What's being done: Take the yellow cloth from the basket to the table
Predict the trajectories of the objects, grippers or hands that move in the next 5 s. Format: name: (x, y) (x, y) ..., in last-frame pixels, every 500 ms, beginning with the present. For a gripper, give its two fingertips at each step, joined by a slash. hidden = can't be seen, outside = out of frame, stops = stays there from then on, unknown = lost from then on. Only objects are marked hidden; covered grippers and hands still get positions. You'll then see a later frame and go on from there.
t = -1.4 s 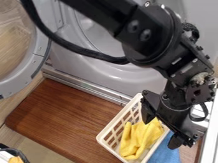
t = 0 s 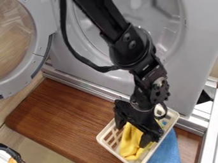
yellow cloth: (139, 139) (139, 142) (140, 142) (140, 140) (140, 133) (127, 120) (107, 101) (87, 89) (77, 102) (75, 111) (76, 113)
white plastic basket: (138, 131) (140, 131) (142, 132) (141, 131) (139, 131) stops
black robot gripper: (119, 129)/(142, 147) (127, 137)/(147, 152) (136, 141)/(147, 149) (138, 140)/(144, 144) (138, 128)/(143, 131) (126, 112)/(131, 114) (105, 92)/(110, 95) (85, 80)/(90, 82) (76, 92)/(81, 94) (75, 102)/(82, 104) (73, 105)/(86, 107)

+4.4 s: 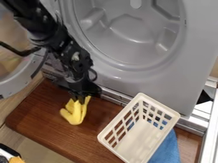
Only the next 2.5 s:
yellow cloth: (76, 111) (74, 113) (82, 113) stops
black robot gripper: (76, 102)/(82, 104) (73, 105)/(85, 107) (69, 105)/(93, 109) (74, 102)/(98, 106) (78, 88)/(104, 93) (80, 83)/(106, 88)

